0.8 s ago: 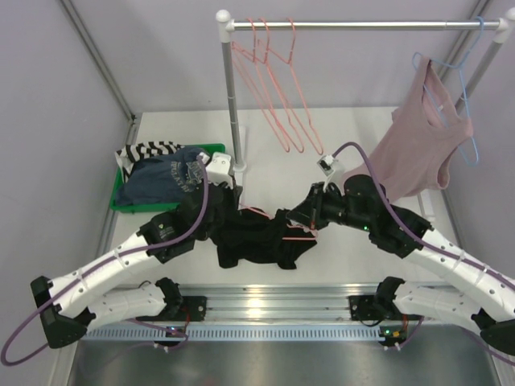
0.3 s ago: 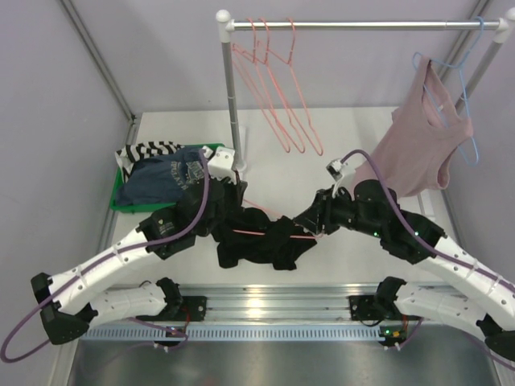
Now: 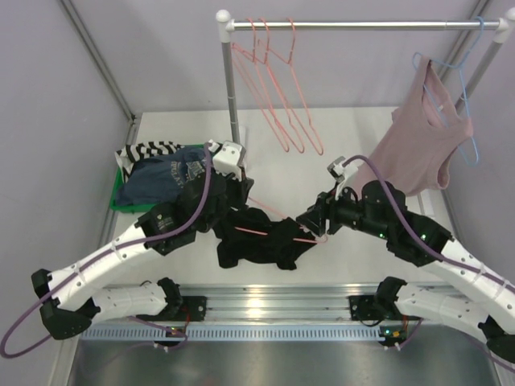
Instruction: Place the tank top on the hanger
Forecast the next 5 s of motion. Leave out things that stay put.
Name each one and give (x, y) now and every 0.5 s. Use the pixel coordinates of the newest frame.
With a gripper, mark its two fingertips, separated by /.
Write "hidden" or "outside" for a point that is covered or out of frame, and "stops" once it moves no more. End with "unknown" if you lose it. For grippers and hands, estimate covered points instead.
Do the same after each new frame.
black tank top: (260, 239) (259, 238) (258, 238) (259, 238) (260, 238) (269, 236) (287, 233) (296, 231) (309, 212) (333, 189) (355, 171)
pink wire hanger: (263, 216) (266, 218) (267, 219) (272, 218) (278, 214) (297, 210) (330, 205) (341, 198) (365, 161) (386, 127) (412, 99)
robot's left gripper: (251, 180)/(252, 181) (257, 185)/(257, 186) (260, 185)/(260, 186) (256, 182)/(269, 188) (252, 181)/(266, 188) (251, 177)/(266, 185) (250, 174)/(264, 181) (249, 170)/(263, 178) (251, 171)/(265, 180) (261, 171)/(275, 181) (266, 171)/(279, 181)
robot's right gripper: (296, 218)/(306, 210) (267, 229)/(276, 217) (268, 222)/(268, 222) (273, 221)/(273, 221) (282, 217)/(282, 217) (297, 214)/(297, 214) (337, 212)/(337, 212) (346, 204)/(347, 203) (369, 165)/(370, 165) (390, 131)/(390, 131) (415, 105)/(415, 105)

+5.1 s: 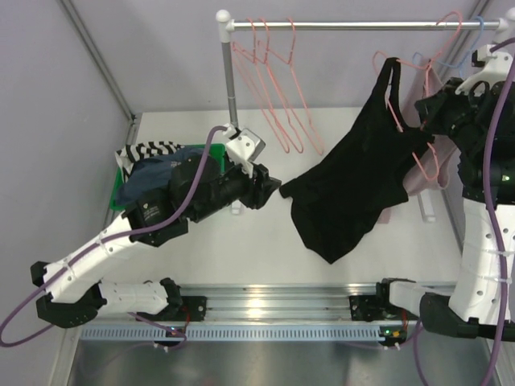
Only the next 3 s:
black tank top: (358, 169) (364, 161) (361, 167) (363, 168) (363, 168) (366, 165) (368, 163)
pink wire hanger: (416, 95) (418, 80) (413, 87) (422, 91) stops
robot's left gripper: (266, 171)/(280, 182) (269, 172)/(282, 183) (270, 173)/(283, 185) (266, 174)/(279, 185) (261, 172)/(276, 183) (250, 186)/(264, 195) (245, 195)/(260, 202)
robot's right gripper: (418, 102)/(419, 102) (420, 86)/(420, 86) (413, 97)/(413, 97) (407, 102)/(428, 105) (401, 133)/(429, 136) (377, 182)/(400, 184) (373, 191)/(395, 194)

